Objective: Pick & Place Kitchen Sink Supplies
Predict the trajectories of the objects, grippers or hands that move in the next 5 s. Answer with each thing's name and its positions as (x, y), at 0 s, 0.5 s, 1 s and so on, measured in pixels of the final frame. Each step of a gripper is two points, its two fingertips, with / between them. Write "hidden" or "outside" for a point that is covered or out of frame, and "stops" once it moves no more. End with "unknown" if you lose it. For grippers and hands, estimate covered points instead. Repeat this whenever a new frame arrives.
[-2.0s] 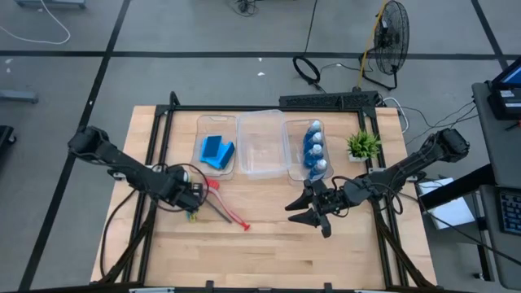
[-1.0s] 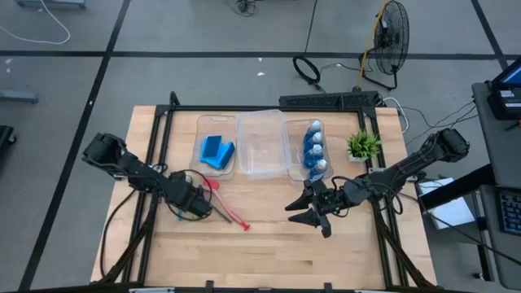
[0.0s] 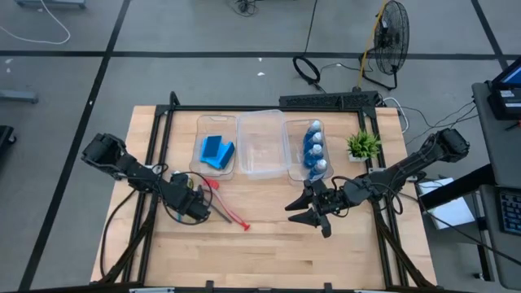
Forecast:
blue dish brush: (184, 198) (184, 198) (183, 198) (181, 199) (177, 203) (167, 200) (179, 184) (199, 175) (208, 169) (231, 140) (260, 120)
robot's left gripper: (174, 195)/(181, 196) (171, 193)/(179, 194) (176, 195)/(180, 195) (173, 200)/(174, 201) (174, 202)/(175, 202) (156, 199)/(157, 200) (181, 182)/(182, 182) (207, 177)/(207, 178) (212, 179)/(212, 181) (236, 138)/(236, 138) (270, 111)/(270, 112)

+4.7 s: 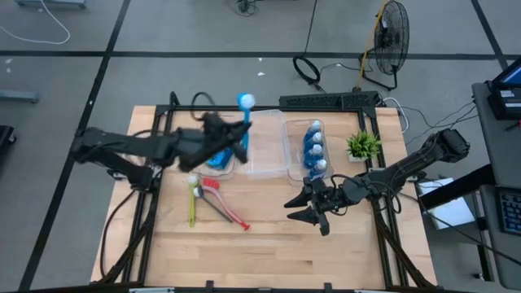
blue dish brush: (245, 125) (269, 117) (270, 129) (266, 134) (265, 146) stops
robot's left gripper: (250, 120)/(250, 121) (272, 115)/(273, 116) (273, 127)/(274, 128) (267, 133)/(268, 134) (268, 134)/(273, 137) (268, 117)/(279, 126) (235, 134)/(244, 146) (200, 184)/(208, 193) (181, 191)/(192, 198) (182, 200)/(193, 206) (182, 202)/(193, 206)

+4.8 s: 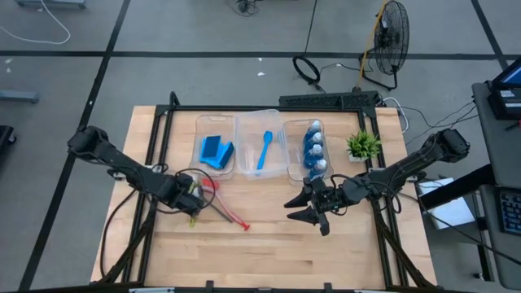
green dish brush: (192, 200) (192, 200) (187, 201) (181, 202) (176, 203) (183, 190) (189, 177) (196, 166) (204, 169) (209, 182) (222, 168)
robot's left gripper: (177, 200)/(188, 205) (185, 199)/(196, 203) (186, 202)/(196, 205) (186, 205)/(188, 205) (172, 208)/(175, 209) (163, 193)/(166, 193) (182, 174)/(185, 174) (201, 167)/(203, 169) (212, 173)/(213, 176) (213, 197)/(211, 201) (234, 180)/(233, 184)

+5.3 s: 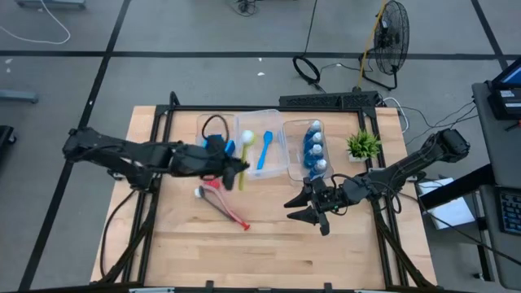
green dish brush: (245, 156) (256, 118) (265, 130) (264, 134) (261, 140) (257, 148) stops
robot's left gripper: (248, 162)/(249, 164) (260, 123)/(262, 124) (267, 135)/(269, 136) (264, 139)/(266, 140) (263, 140)/(267, 142) (268, 133)/(275, 138) (259, 132)/(265, 139) (223, 173)/(230, 176) (191, 192)/(199, 192) (196, 195)/(204, 194) (203, 207)/(211, 205)
robot's right gripper: (287, 216)/(284, 207) (287, 216)/(284, 207) (287, 216)/(284, 207) (287, 216)/(284, 207) (287, 215)/(284, 207) (287, 215)/(284, 207) (287, 216)/(284, 207) (287, 215)/(284, 206) (287, 200)/(286, 191) (305, 174)/(305, 165) (326, 167)/(325, 158)

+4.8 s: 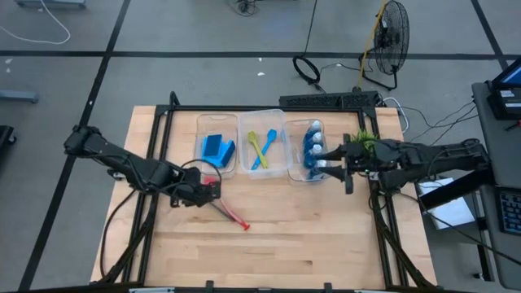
gray dish brush: (214, 204) (214, 204) (214, 204) (214, 204) (214, 204) (214, 205) (216, 205) (220, 205) (225, 205) (231, 208) (243, 180)
red dish brush: (225, 203) (225, 203) (225, 203) (225, 203) (225, 203) (225, 203) (226, 203) (230, 204) (234, 205) stops
robot's left gripper: (206, 203)/(213, 201) (204, 207)/(211, 203) (207, 206)/(214, 203) (202, 205)/(212, 199) (205, 205)/(214, 199) (206, 208)/(215, 203) (208, 209)/(209, 209) (205, 217)/(206, 217) (226, 200)/(227, 201) (237, 209)/(237, 210) (240, 187)/(241, 188)
robot's right gripper: (316, 168)/(317, 159) (334, 176)/(332, 167) (343, 175)/(339, 167) stops

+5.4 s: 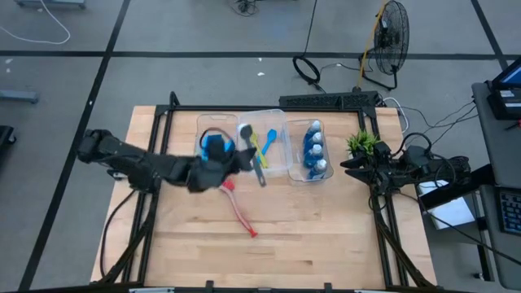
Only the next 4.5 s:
gray dish brush: (253, 152) (260, 131) (266, 128) (268, 138) (268, 144) (267, 151) stops
robot's left gripper: (256, 148)/(256, 148) (261, 128)/(261, 128) (268, 125)/(269, 125) (268, 140)/(269, 140) (268, 141)/(269, 141) (267, 141)/(271, 142) (277, 143)/(281, 144) (264, 162)/(268, 163) (249, 195)/(253, 196) (236, 207)/(240, 207)

